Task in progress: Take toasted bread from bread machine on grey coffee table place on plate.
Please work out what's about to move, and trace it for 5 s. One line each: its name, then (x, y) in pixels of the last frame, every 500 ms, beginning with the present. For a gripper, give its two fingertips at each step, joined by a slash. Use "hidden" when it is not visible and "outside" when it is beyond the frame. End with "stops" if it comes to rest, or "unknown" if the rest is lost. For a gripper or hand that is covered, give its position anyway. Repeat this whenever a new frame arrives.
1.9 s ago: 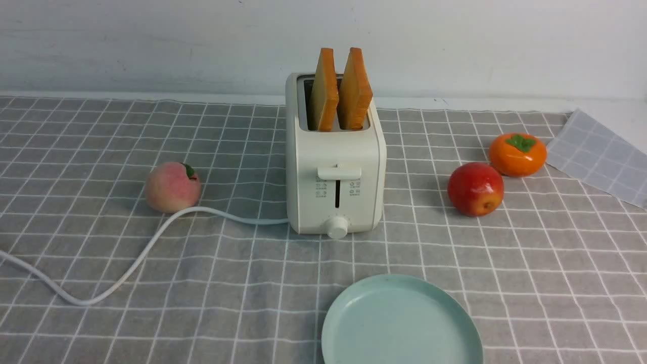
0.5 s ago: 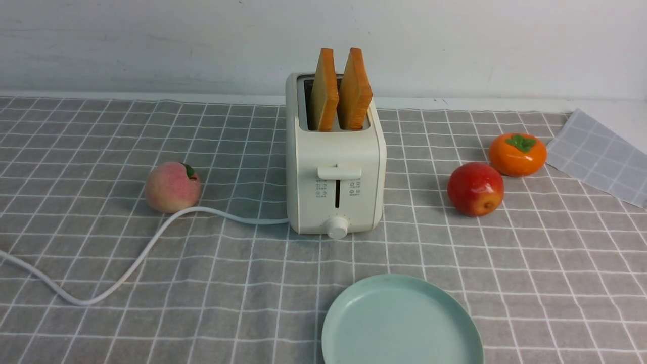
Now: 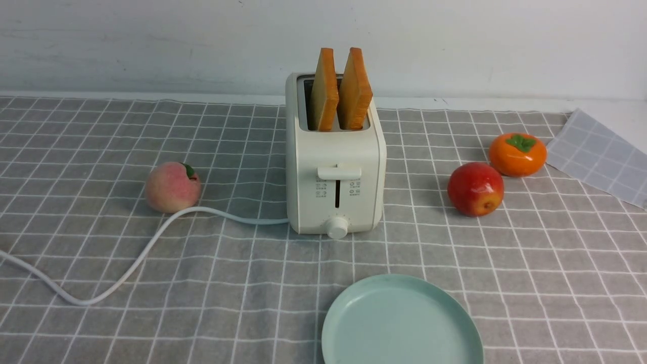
robot's left gripper: outside outside outside outside outside outside outside outside/(8, 230) (71, 306)/(95, 295) (81, 324)/(105, 313) (81, 324)/(105, 313)
robot's right gripper: outside outside outside outside outside outside outside (496, 259)/(516, 258) (347, 63)/(377, 64) (349, 74)/(379, 71) (353, 80)/(361, 80)

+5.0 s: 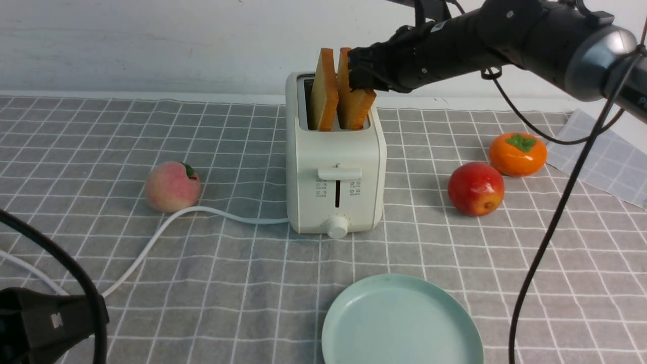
toast slice: (355, 91) (497, 48) (422, 256) (410, 311) (402, 330) (400, 332) (400, 332) (400, 332) (400, 332) (400, 332) (408, 331)
toast slice: (325, 93) (325, 93) (325, 93) (325, 93) (325, 93) (325, 93) (325, 93) (321, 89) (315, 29) (400, 217) (424, 303)
robot's left gripper: (81, 324)/(105, 313) (81, 312)/(104, 301) (80, 308)/(103, 297) (80, 308)/(103, 296) (93, 254)/(122, 244) (251, 88)/(295, 77) (311, 96)/(352, 94) (323, 101)/(333, 101) outside (398, 196)/(405, 196) (396, 315)/(402, 314)
robot's right gripper: (353, 80)/(361, 80) outside (441, 203)/(443, 205) (418, 292)/(430, 296) (482, 185)/(514, 190) (609, 187)/outside (636, 260)/outside (625, 263)/outside (632, 260)/outside outside (638, 279)/outside

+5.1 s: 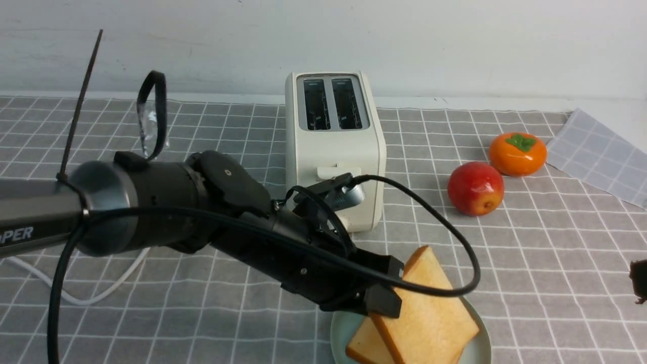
toast slice: (425, 310) (411, 317) (403, 321) stops
robot's left gripper: (390, 309)/(399, 308) (308, 246)/(364, 255) (244, 236)/(257, 238) outside outside outside outside outside outside outside outside
robot's right gripper: (637, 278)/outside outside outside outside outside outside stops

